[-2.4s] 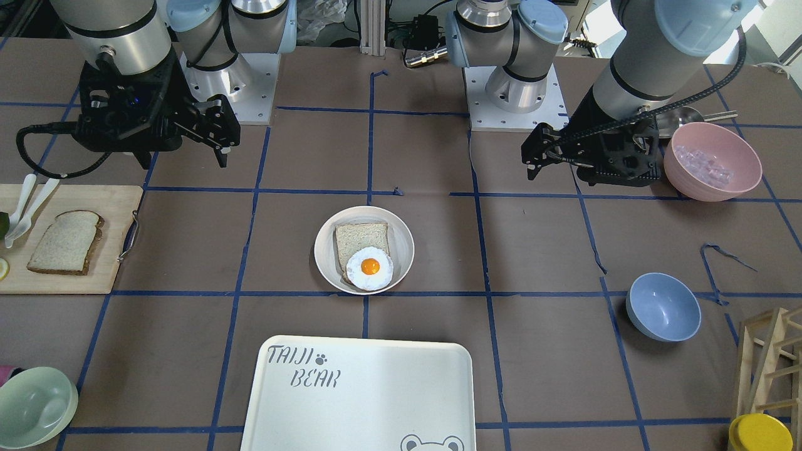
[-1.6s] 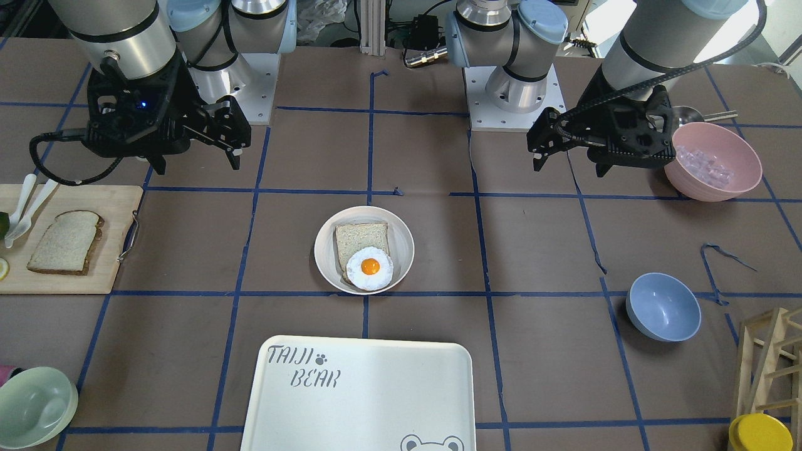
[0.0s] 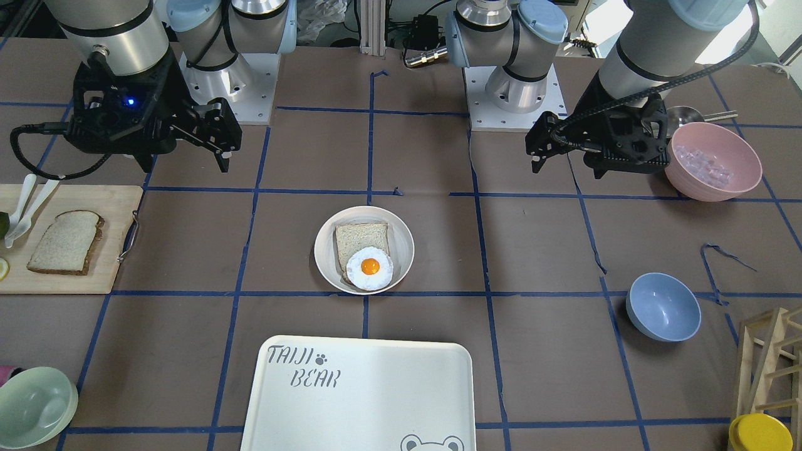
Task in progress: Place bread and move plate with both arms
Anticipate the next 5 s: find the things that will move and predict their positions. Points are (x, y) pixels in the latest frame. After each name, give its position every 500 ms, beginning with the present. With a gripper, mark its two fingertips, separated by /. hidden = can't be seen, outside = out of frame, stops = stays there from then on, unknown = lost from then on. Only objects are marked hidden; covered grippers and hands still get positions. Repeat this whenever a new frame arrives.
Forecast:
robot's right gripper: (222, 166)/(153, 166) (227, 177)/(160, 174) (212, 187)/(143, 186) (212, 188)/(141, 188) (216, 189)/(145, 190) stops

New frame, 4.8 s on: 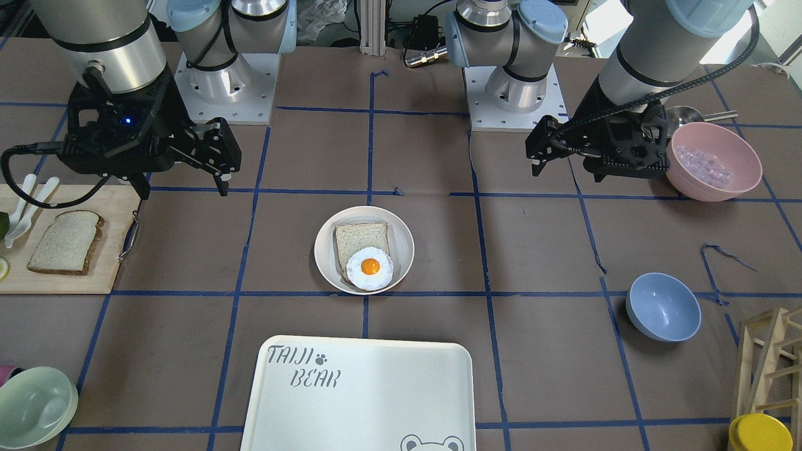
plain bread slice: (65, 242) (65, 242) (65, 242) (65, 242) (65, 242) (65, 242) (64, 242) (58, 244) (53, 245) (47, 248) (43, 255)
robot's right gripper: (221, 190)/(150, 192) (219, 193)/(148, 195) (161, 212)/(94, 204) (114, 224)/(57, 213) (108, 236)/(55, 226) (105, 241)/(60, 235) (103, 242)/(60, 237) (88, 239)/(76, 238) (78, 235)/(75, 235) (73, 235)/(70, 235) (68, 237)/(65, 236)

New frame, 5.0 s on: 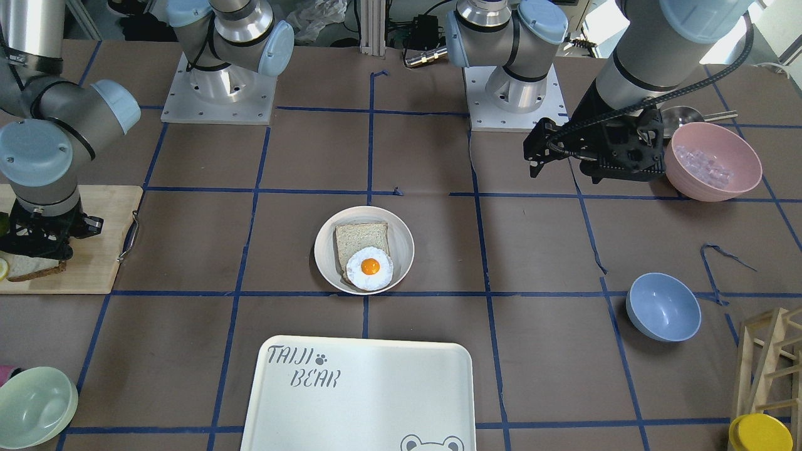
plain bread slice: (40, 254) (90, 258) (166, 253) (289, 233) (323, 243) (357, 252) stops
robot's left gripper: (591, 178)/(534, 173) (590, 179)/(534, 173) (590, 179)/(533, 173) (587, 179)/(531, 174) (586, 178)/(530, 172) (589, 176)/(533, 170) (590, 176)/(534, 170) (589, 178)/(533, 172) (589, 181)/(533, 175) (585, 188)/(530, 183) (574, 214)/(522, 209)
robot's right gripper: (68, 237)/(65, 236) (86, 236)/(82, 235) (208, 230)/(205, 229) (330, 215)/(327, 214) (377, 224)/(374, 223) (381, 233)/(378, 233) (381, 236)/(378, 236) (397, 234)/(368, 232) (346, 224)/(289, 226) (282, 169)/(217, 176) (247, 169)/(178, 174)

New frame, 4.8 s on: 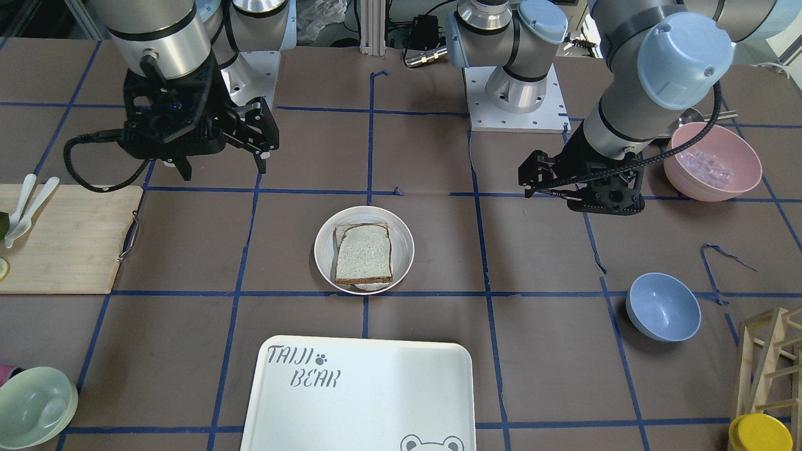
plain bread slice: (363, 253) (363, 253) (363, 253) (363, 253) (363, 253) (363, 253) (362, 264) (361, 276) (360, 290) (364, 347) (368, 404)
round white plate: (363, 249) (363, 249) (363, 249) (363, 249) (363, 249) (363, 249) (363, 259) (363, 269) (364, 282) (368, 338) (372, 393)
bread slice with fried egg: (363, 253) (363, 253) (363, 253) (363, 253) (363, 253) (363, 253) (363, 262) (362, 272) (361, 284) (365, 340) (369, 396)
robot's left gripper: (581, 199)/(528, 194) (535, 239)/(487, 232) (481, 250)/(446, 246) (452, 253)/(420, 251) (437, 256)/(405, 255) (427, 255)/(401, 254) (413, 256)/(411, 256) (412, 264)/(410, 264) (417, 274)/(414, 274) (437, 320)/(435, 320) (436, 394)/(433, 394)
robot's right gripper: (259, 167)/(191, 173) (239, 167)/(169, 170) (212, 171)/(140, 170) (210, 180)/(140, 181) stops

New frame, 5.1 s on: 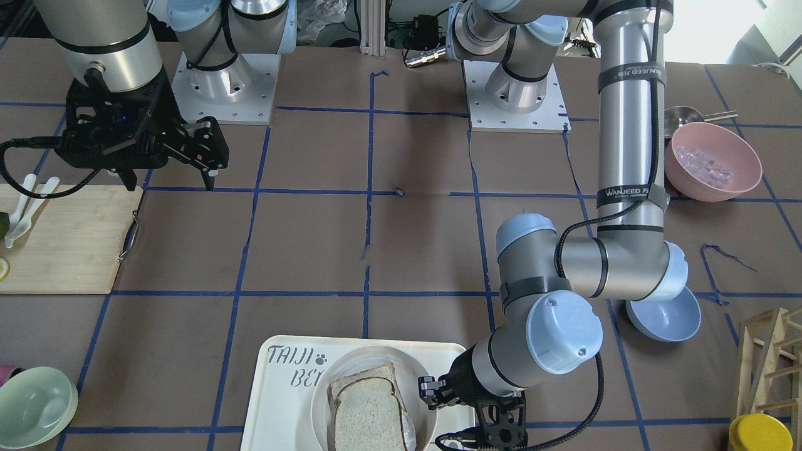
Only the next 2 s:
robot's left gripper: (433, 403)/(431, 403) (427, 408)/(423, 408) (451, 399)/(417, 399) (525, 361)/(473, 365) (577, 262)/(519, 267)

